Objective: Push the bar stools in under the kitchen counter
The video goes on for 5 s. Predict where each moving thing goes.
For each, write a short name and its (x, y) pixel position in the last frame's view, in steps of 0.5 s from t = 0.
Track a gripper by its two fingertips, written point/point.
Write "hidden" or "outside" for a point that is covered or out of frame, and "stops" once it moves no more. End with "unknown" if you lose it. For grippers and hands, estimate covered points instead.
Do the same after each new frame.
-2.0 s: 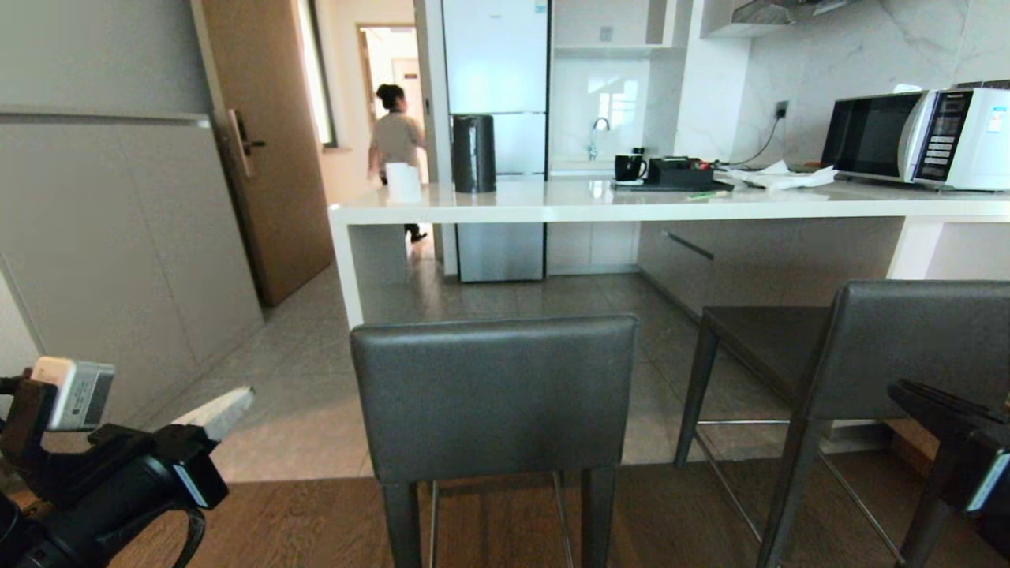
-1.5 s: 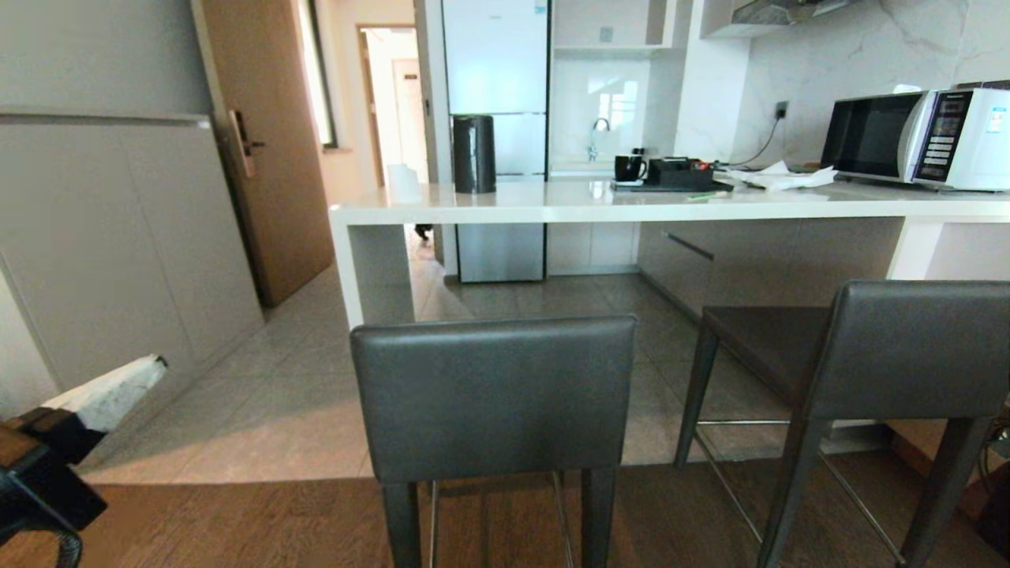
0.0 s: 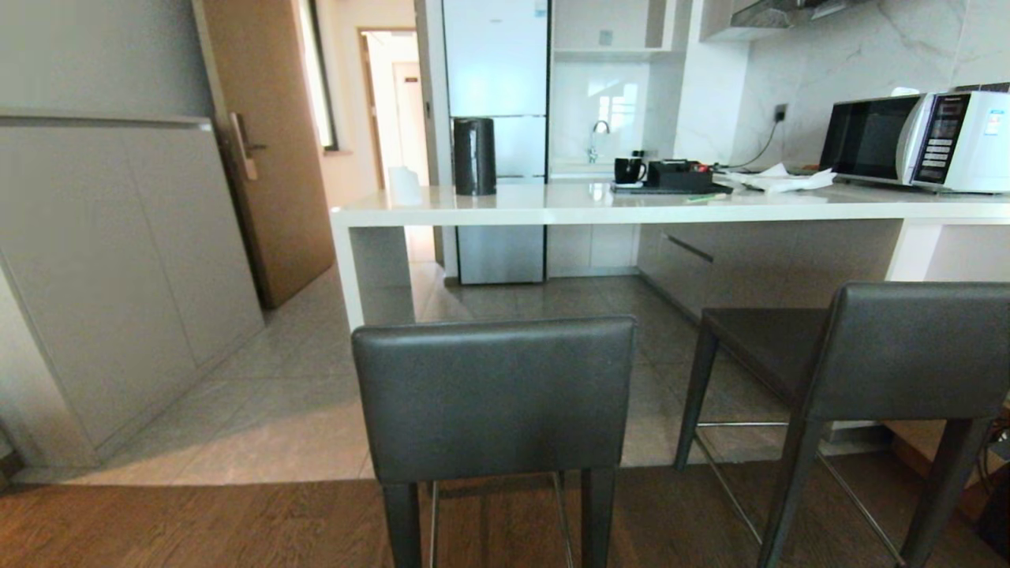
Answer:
dark gray bar stool: (494, 426) (494, 426) (494, 426) (494, 426) (494, 426) (494, 426) (470, 426) (434, 426) (372, 426) (317, 426) (266, 426)
dark gray bar stool: (860, 396) (860, 396) (860, 396) (860, 396) (860, 396) (860, 396) (853, 398) (837, 400) (796, 402) (756, 404) (712, 405)

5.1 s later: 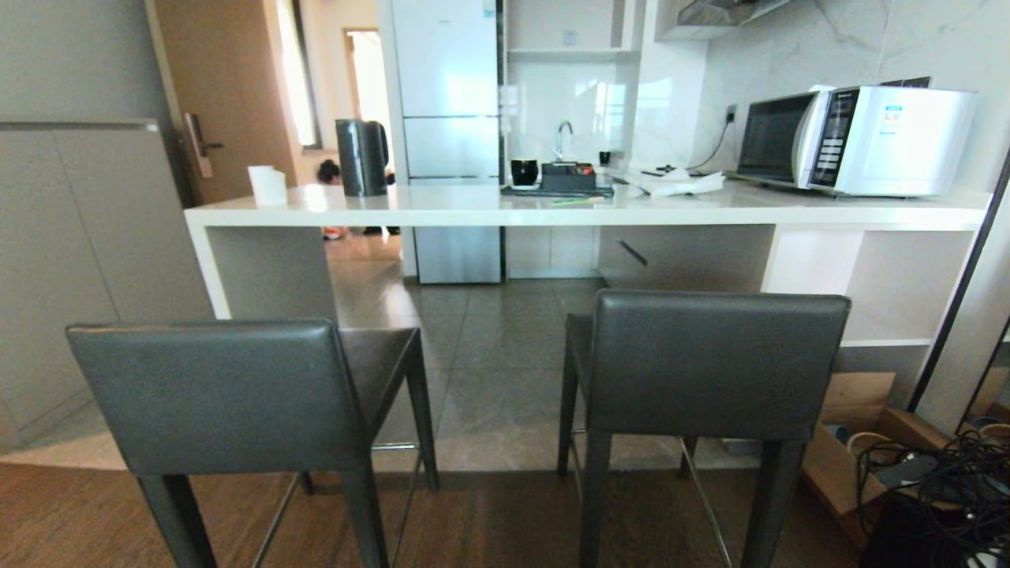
dark gray bar stool: (252, 426) (205, 426) (170, 426) stops
dark gray bar stool: (701, 405) (650, 406) (602, 407) (598, 407) (598, 407) (598, 407) (598, 407) (598, 407) (598, 407) (595, 407) (582, 408)
robot's left gripper: outside outside outside outside outside (212, 295)/(215, 295) (377, 282)/(379, 282) (428, 306)/(430, 306) (455, 315)/(456, 315) (484, 316)/(485, 316) (479, 323)/(481, 324)
robot's right gripper: outside outside outside outside outside (945, 307)/(949, 307) (810, 268)/(812, 268) (783, 306)/(785, 306) (733, 327)/(735, 327) (707, 324)/(709, 324) (668, 326)/(670, 326)

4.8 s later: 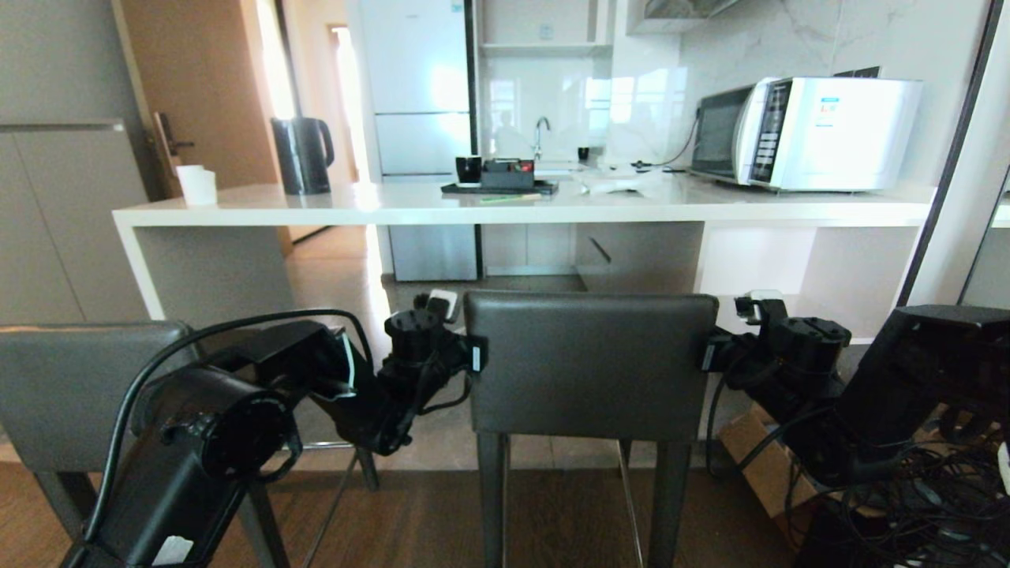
dark gray bar stool: (166, 426) (166, 426) (158, 435) (150, 446) (144, 454) (144, 454) (144, 454) (144, 454) (143, 460) (140, 475) (132, 493)
dark gray bar stool: (589, 407) (571, 409) (572, 408) (575, 406) (580, 409) (596, 430) (586, 422) (577, 416) stops
robot's left gripper: (484, 321)/(486, 321) (479, 322)/(481, 322) (479, 320)/(481, 320) (478, 313)/(480, 313) (479, 331)/(481, 332) (491, 377)/(493, 377) (485, 359)/(487, 360) (466, 338)/(468, 339) stops
robot's right gripper: (688, 323)/(690, 323) (665, 326)/(667, 326) (665, 325)/(667, 325) (664, 320)/(666, 320) (673, 354)/(674, 354) (685, 365)/(687, 364) (677, 359)/(679, 359) (678, 358)/(680, 358) (673, 347)/(675, 347) stops

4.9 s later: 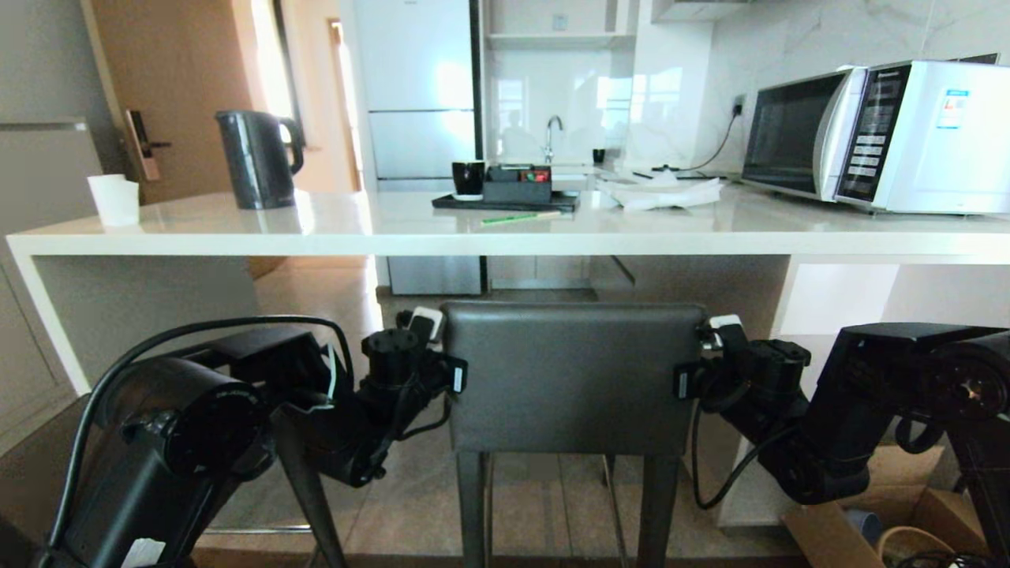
dark gray bar stool: (134, 489) (127, 502) stops
robot's left gripper: (467, 341)/(469, 341) (469, 341)/(470, 342) (472, 341)/(473, 342) (444, 336)/(446, 337) (413, 340)/(415, 340) (346, 315)/(348, 316) (201, 284)/(205, 284) outside outside outside outside
robot's right gripper: (671, 344)/(672, 344) (672, 344)/(673, 344) (674, 345)/(676, 345) (693, 344)/(695, 344) (727, 364)/(729, 364) (785, 354)/(787, 354) (880, 344)/(883, 344) outside outside outside outside

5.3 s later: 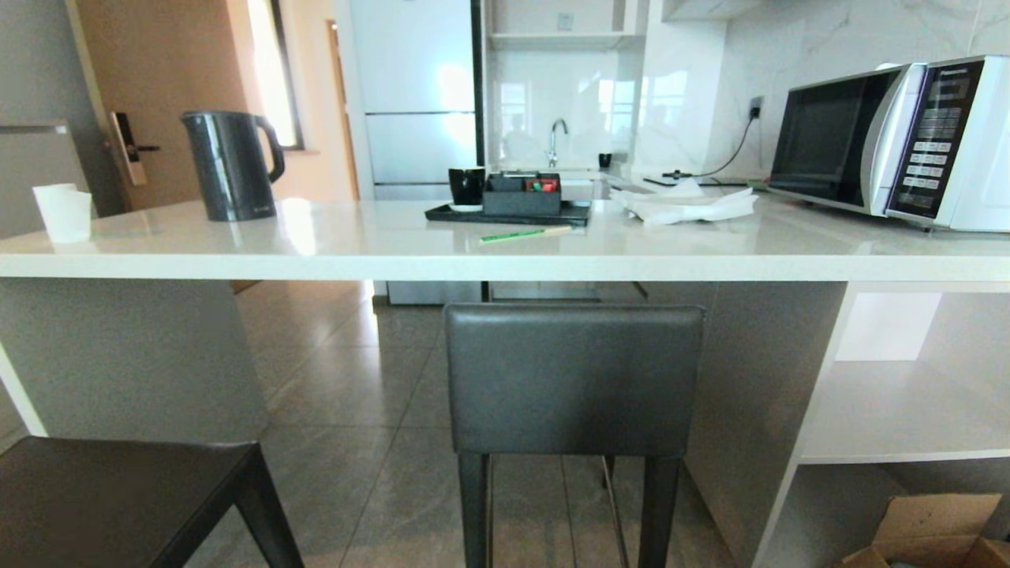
dark gray bar stool: (123, 506) (123, 506) (123, 506) (123, 506) (123, 506) (123, 506) (134, 496) (144, 485) (149, 478) (153, 472) (176, 470)
dark gray bar stool: (573, 415) (573, 415) (573, 415) (573, 415) (573, 415) (573, 415) (567, 404) (562, 392) (561, 383) (560, 374) (589, 370)

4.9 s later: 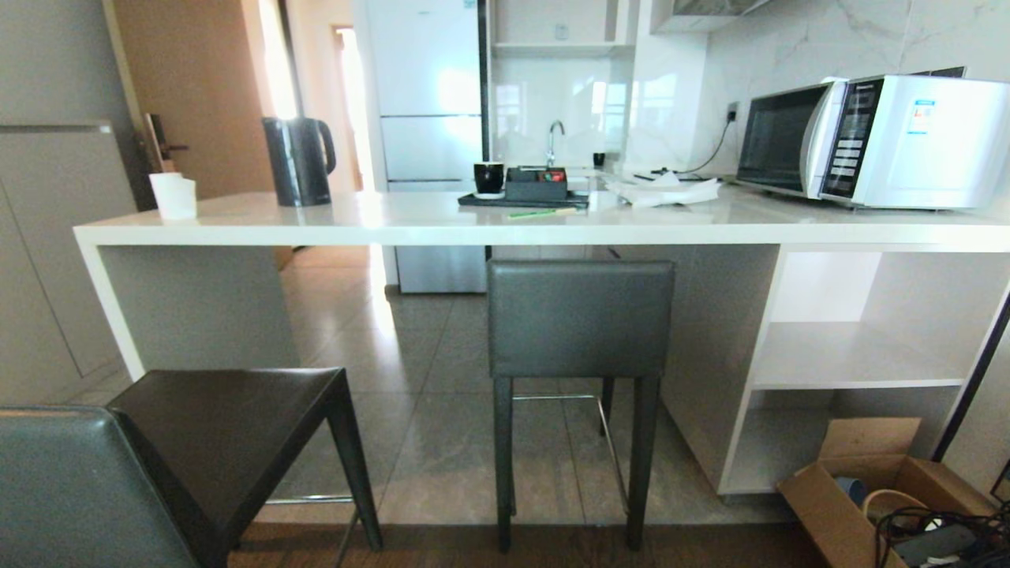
dark gray bar stool: (170, 470) (191, 470) (193, 465) (201, 460) (242, 461) (296, 461) (362, 461) (445, 459) (516, 459) stops
dark gray bar stool: (579, 371) (618, 369) (617, 363) (611, 354) (642, 353) (681, 353) (716, 353) (749, 352) (780, 350) stops

